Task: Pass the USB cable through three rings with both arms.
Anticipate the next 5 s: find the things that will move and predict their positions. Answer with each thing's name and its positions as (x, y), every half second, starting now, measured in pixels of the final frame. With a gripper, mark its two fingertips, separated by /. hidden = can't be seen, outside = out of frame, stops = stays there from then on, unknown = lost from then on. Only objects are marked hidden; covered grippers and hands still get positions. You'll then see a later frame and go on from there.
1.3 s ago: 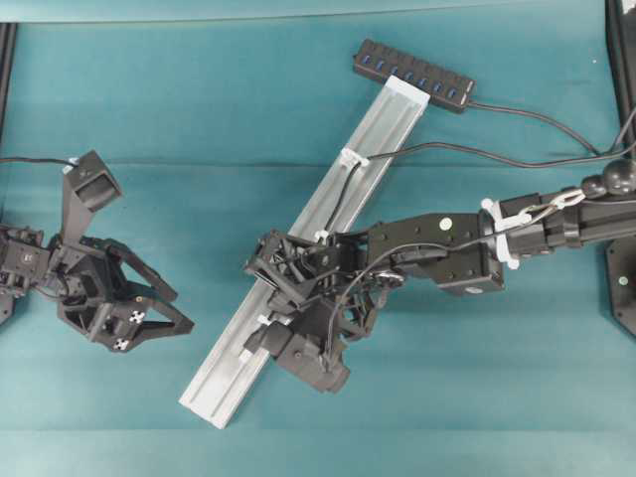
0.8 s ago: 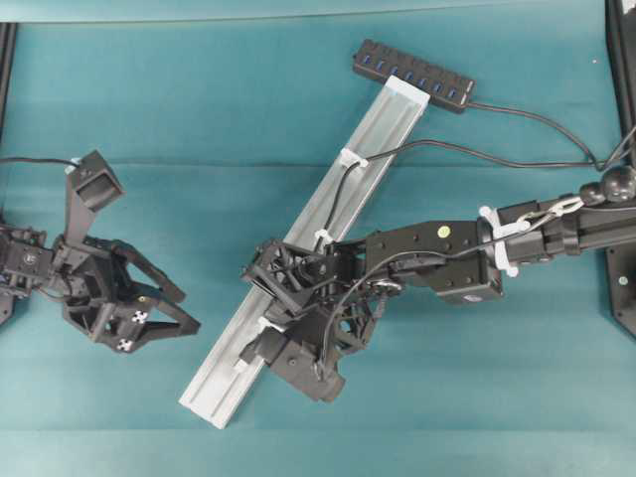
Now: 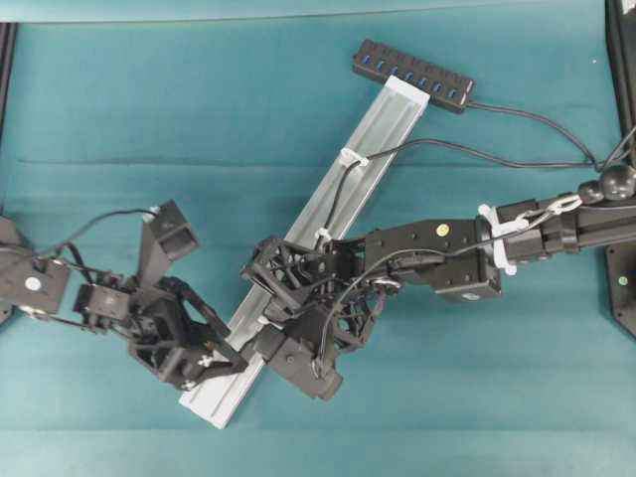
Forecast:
black USB cable: (443, 144) (441, 142) (441, 142) (441, 142) (439, 142) (436, 142) (427, 141) (415, 139) (407, 136) stops
robot's left gripper: (229, 328)/(251, 366) (240, 332)/(262, 369) (256, 344)/(263, 358) (260, 346)/(263, 354) (254, 346)/(258, 353) (248, 346)/(250, 352) (236, 346)/(239, 351) (229, 367)/(231, 371) (218, 363)/(220, 368) (213, 352)/(226, 379) (209, 342)/(223, 380)
robot's right gripper: (270, 319)/(264, 314) (271, 318)/(265, 313) (271, 316)/(265, 311) (271, 316)/(265, 311) (273, 316)/(267, 311) (299, 330)/(253, 290) (287, 284)/(255, 229) (315, 274)/(291, 216) (316, 266)/(297, 206) (309, 263)/(297, 200) (332, 259)/(326, 195)

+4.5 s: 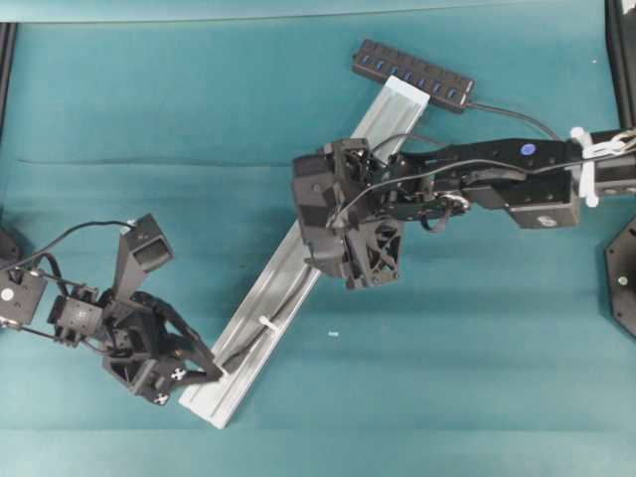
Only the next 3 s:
robot's left gripper: (213, 352)/(225, 379) (209, 342)/(224, 381) (220, 264)/(225, 318) (192, 173)/(192, 243) (140, 144)/(137, 223) (111, 134)/(107, 213) (107, 134)/(103, 213)
robot's right gripper: (309, 263)/(297, 200) (332, 259)/(326, 195) (357, 207)/(364, 140) (436, 180)/(449, 112) (523, 189)/(532, 120) (548, 187)/(555, 116) (593, 198)/(589, 121)

